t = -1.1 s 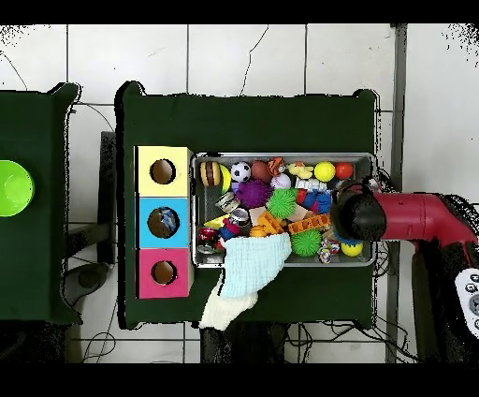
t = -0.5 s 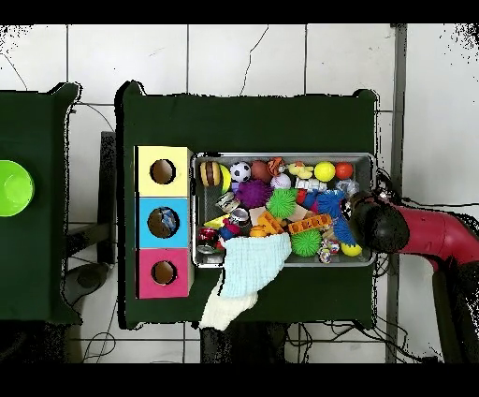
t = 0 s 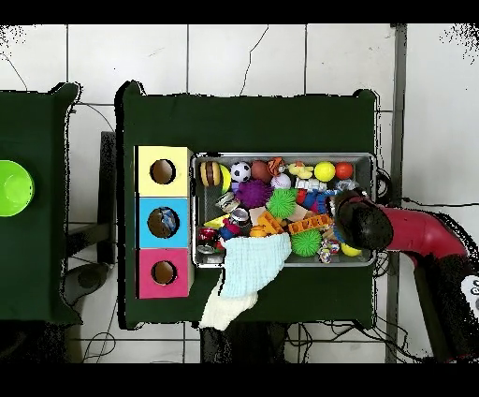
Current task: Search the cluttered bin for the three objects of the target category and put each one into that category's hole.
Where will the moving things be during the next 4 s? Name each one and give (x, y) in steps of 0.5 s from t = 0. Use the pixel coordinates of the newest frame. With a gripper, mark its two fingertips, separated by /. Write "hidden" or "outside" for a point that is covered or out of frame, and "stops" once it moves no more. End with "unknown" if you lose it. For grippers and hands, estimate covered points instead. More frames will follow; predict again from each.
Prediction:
white ribbed toy: (311, 184) (310, 184) (309, 184) (310, 184) (312, 185) (317, 186) (320, 187) stops
red and blue toy: (308, 199) (306, 199) (306, 198) (306, 198) (308, 198) (314, 199) (318, 200) stops
gripper: (332, 195)/(346, 190) (315, 190)/(328, 184) (316, 192)/(328, 185) (317, 192)/(328, 184) (321, 191)/(332, 183) (327, 193)/(338, 186) (330, 193)/(341, 186) stops

